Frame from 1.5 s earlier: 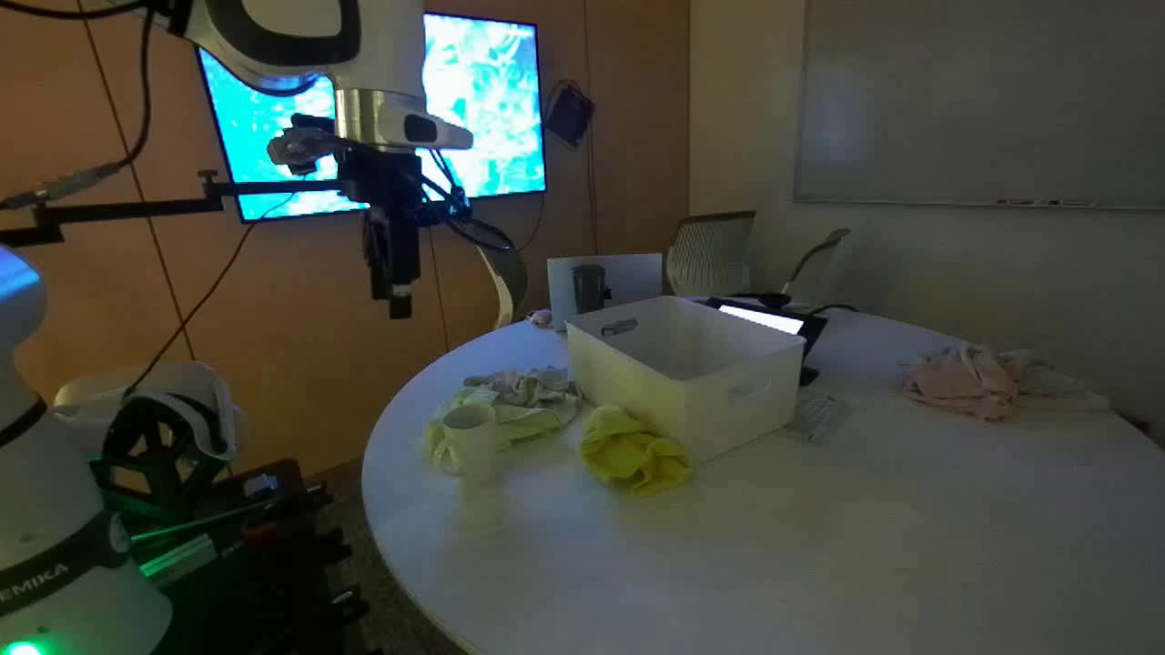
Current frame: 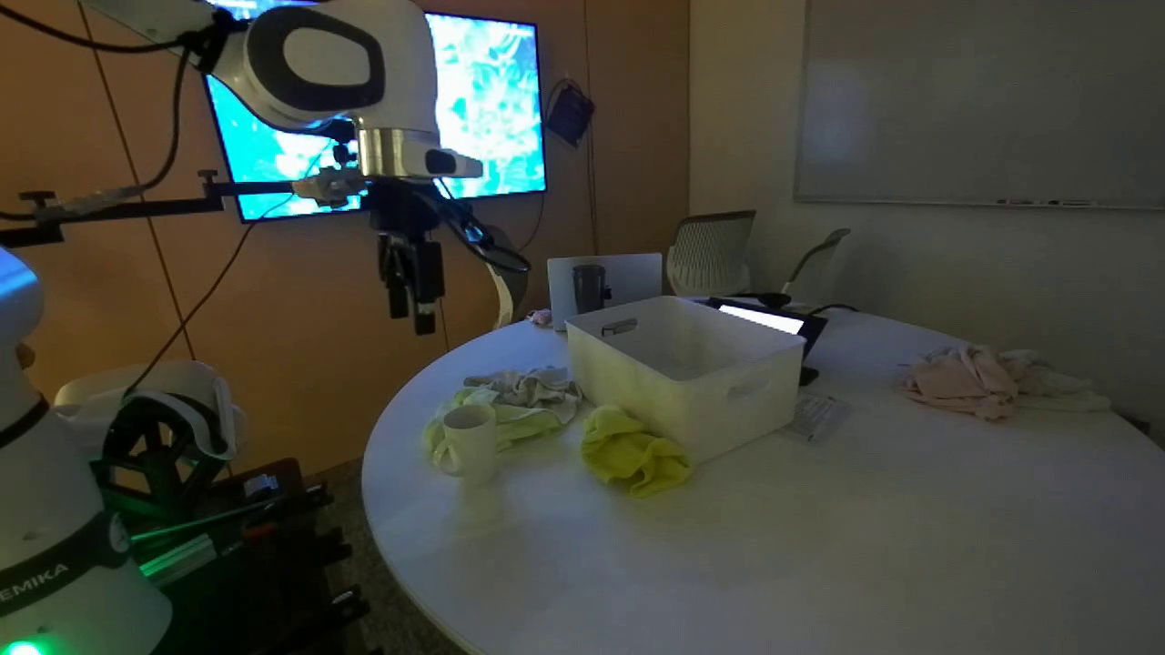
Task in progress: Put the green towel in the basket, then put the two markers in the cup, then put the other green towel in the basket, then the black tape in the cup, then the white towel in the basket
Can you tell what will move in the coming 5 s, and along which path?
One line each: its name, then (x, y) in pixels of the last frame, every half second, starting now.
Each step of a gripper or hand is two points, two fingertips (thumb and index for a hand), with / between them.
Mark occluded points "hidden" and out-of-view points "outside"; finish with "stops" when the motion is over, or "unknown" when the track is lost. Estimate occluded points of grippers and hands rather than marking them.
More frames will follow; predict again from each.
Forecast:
light green towel: (492, 426) (492, 426) (492, 426) (492, 426) (492, 426) (492, 426) (492, 426) (492, 426) (493, 422) (517, 385) (541, 347)
gripper: (428, 332)/(402, 319) (482, 353)/(452, 339) (518, 390)/(482, 375) (500, 397)/(460, 387) (489, 391)/(446, 384) (487, 412)/(444, 405) (495, 409)/(454, 403) (495, 409)/(469, 406) (496, 399)/(492, 399) (519, 366)/(516, 366) (549, 285)/(546, 285)

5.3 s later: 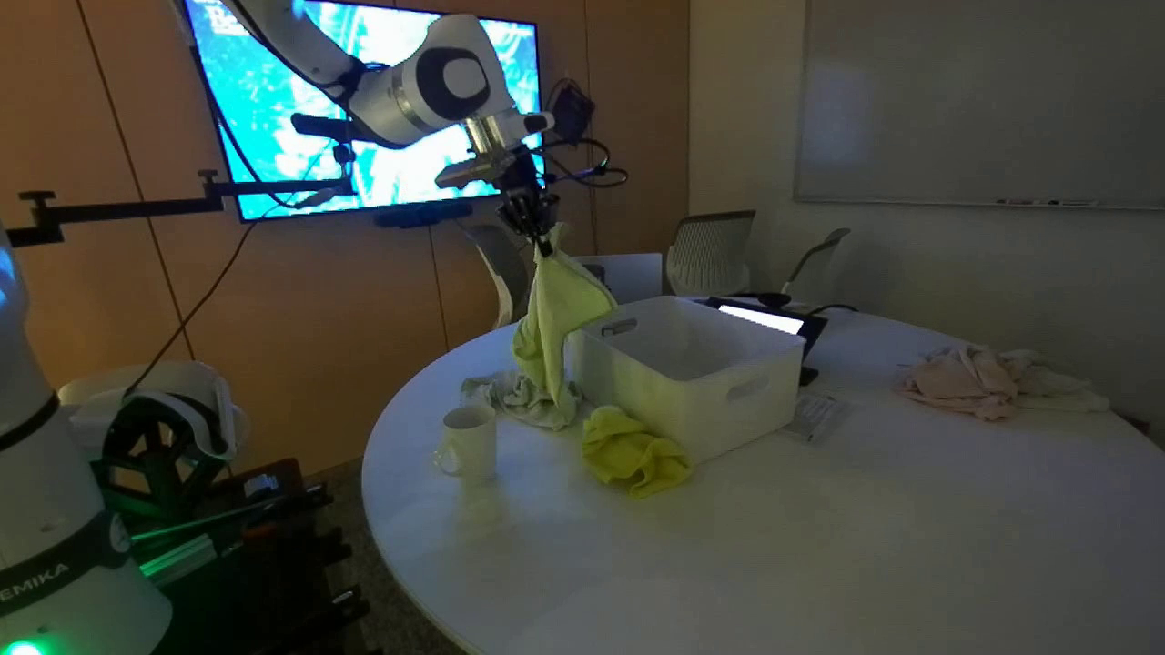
light green towel: (557, 322) (548, 316) (539, 310) (546, 299) (584, 279) (625, 252) (669, 239) (686, 295) (686, 380) stops
gripper: (548, 253)/(545, 254) (510, 230)/(508, 231) (511, 224)/(509, 225) (543, 217)/(541, 217) (588, 201)/(586, 201) (628, 173)/(626, 172) (663, 148)/(662, 146) (682, 185)/(671, 176) (718, 228)/(699, 216) (693, 344)/(687, 323) (600, 444)/(608, 415)

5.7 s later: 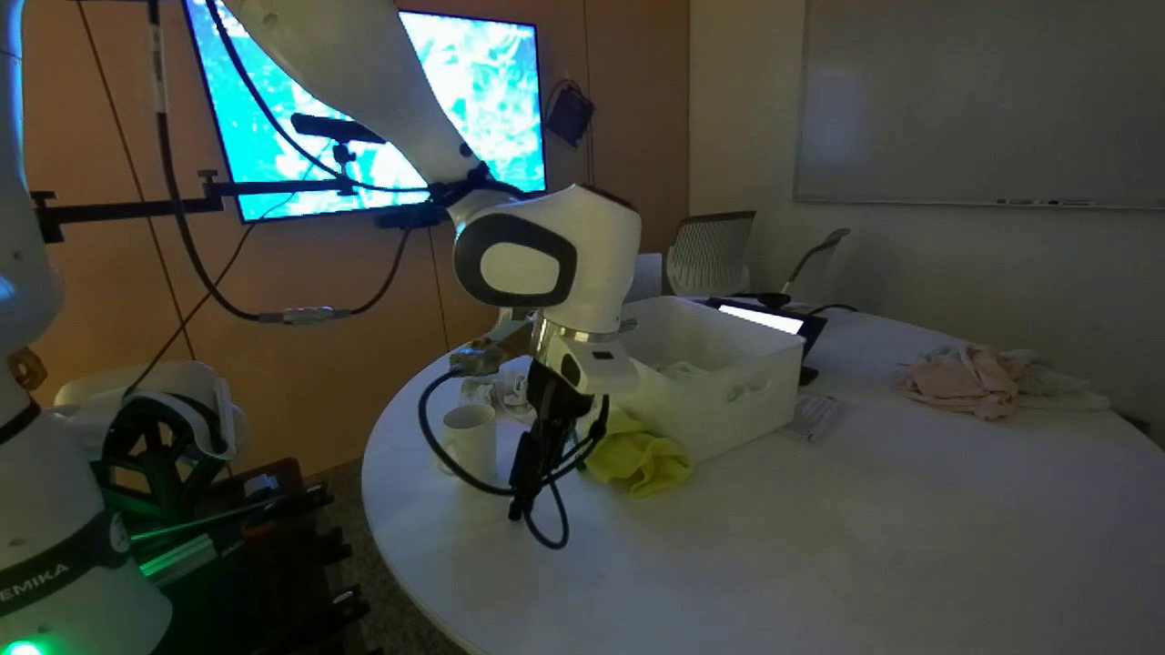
black marker: (515, 493) (515, 493) (515, 493) (515, 493) (515, 493) (515, 493) (515, 493) (517, 493) (524, 493) (538, 491) (552, 475)
human hand: (44, 371)/(35, 386) (51, 375)/(42, 390) (106, 358)/(96, 373) (109, 358)/(100, 373) stops
gripper: (526, 509)/(550, 469) (510, 521)/(540, 479) (501, 510)/(532, 473) (488, 497)/(523, 464) (475, 500)/(514, 469) (468, 493)/(506, 464) (492, 502)/(529, 469) (503, 516)/(539, 482) (523, 516)/(551, 487) (544, 506)/(553, 497) (555, 509)/(562, 500)

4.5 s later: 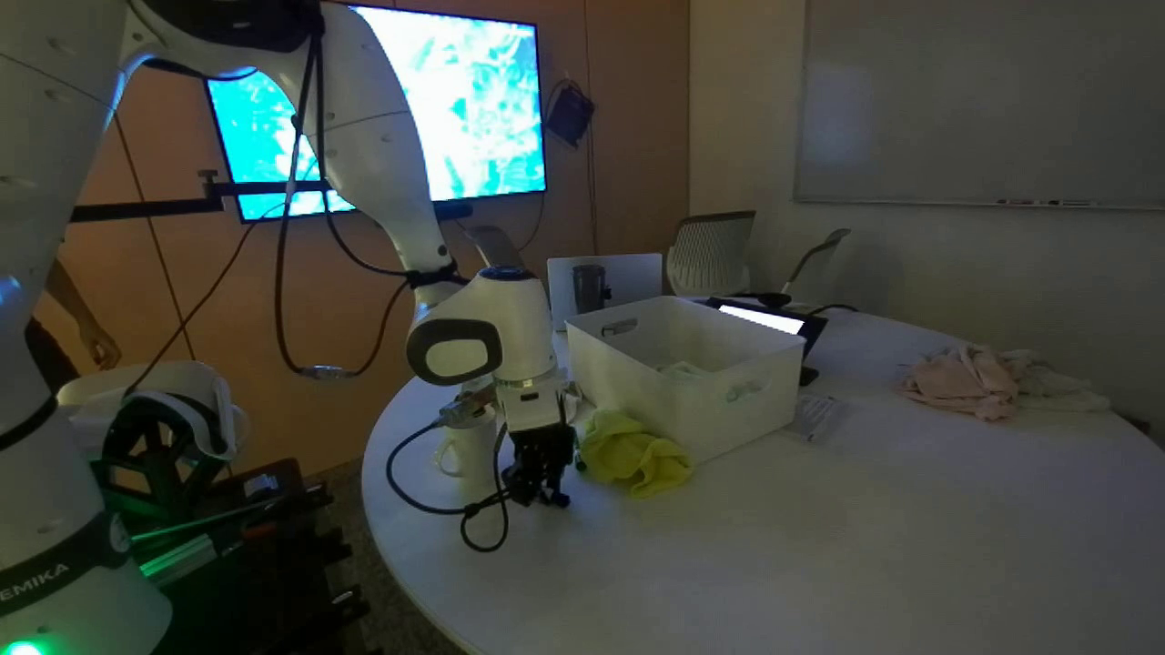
black marker: (539, 491) (552, 474) (566, 456) (562, 443) (545, 431) (531, 422) (529, 421) (527, 421) (525, 416) (523, 401) (519, 390)
gripper: (544, 506)/(553, 497) (556, 508)/(564, 499) (578, 473)/(583, 464) (586, 447)/(590, 439) (565, 433)/(569, 425) (540, 429)/(543, 422) (528, 419)/(530, 411) (530, 426)/(532, 417) (546, 424)/(550, 415) (547, 406)/(549, 397) (535, 395)/(537, 387)

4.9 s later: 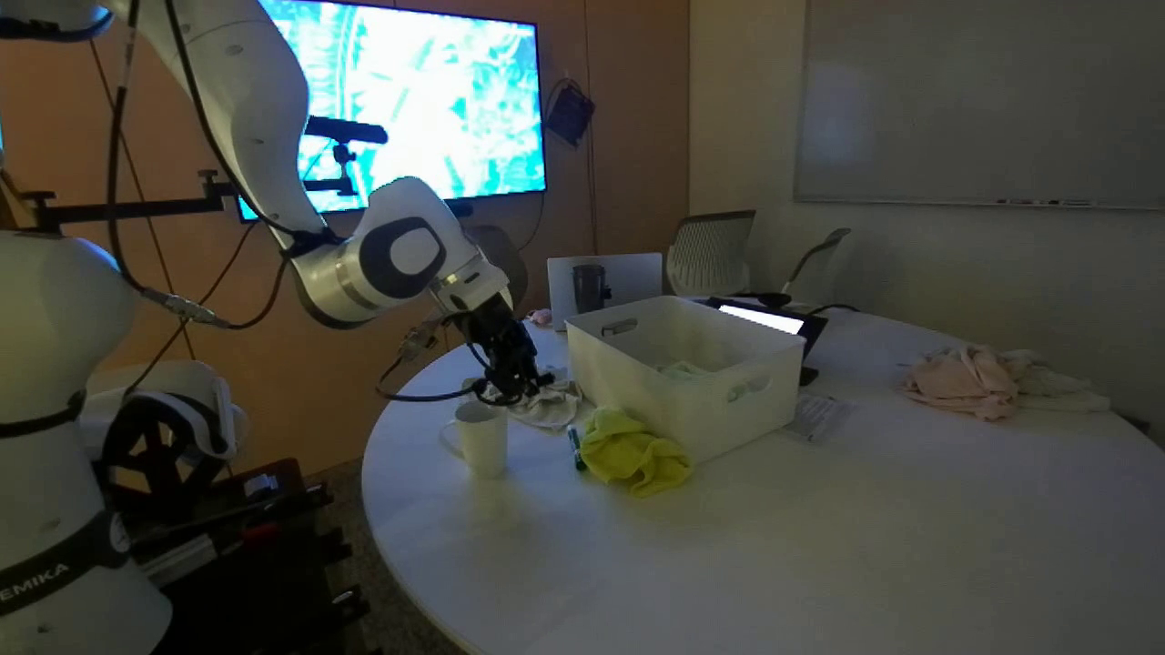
black marker: (521, 389) (506, 392) (501, 397) (498, 400) (486, 431) stops
gripper: (536, 396)/(538, 388) (521, 398)/(523, 390) (516, 400)/(517, 392) (515, 401)/(514, 392) (518, 397)/(513, 371) (515, 391)/(507, 365) (502, 374)/(494, 358) (502, 342)/(486, 330) (535, 374)/(515, 360) (544, 397)/(524, 380) (539, 419)/(514, 402)

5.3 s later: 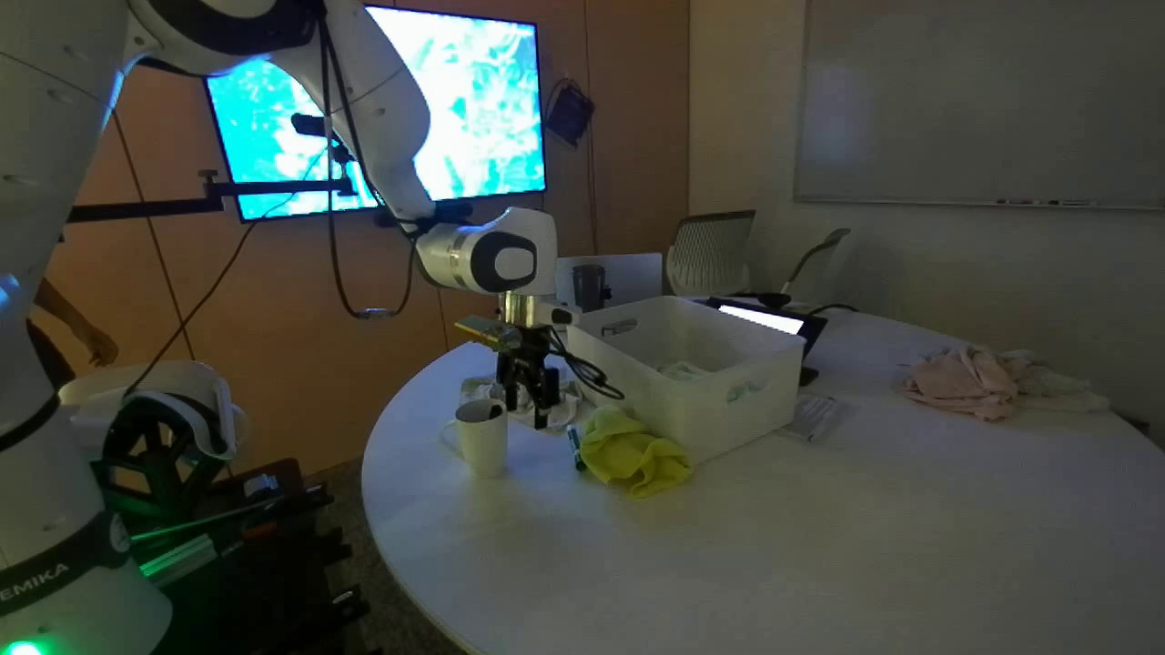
green marker: (575, 448) (575, 448) (575, 448) (575, 448) (578, 448) (582, 448) (585, 448) (585, 449) (573, 448) (562, 439) (550, 427)
gripper: (541, 427)/(512, 411) (550, 432)/(517, 418) (562, 438)/(526, 424) (571, 449)/(534, 434) (576, 450)/(539, 435) (580, 450)/(543, 434) (590, 454)/(553, 438) (594, 459)/(563, 445) (580, 452)/(570, 447) (572, 453)/(563, 449) (557, 440)/(549, 436)

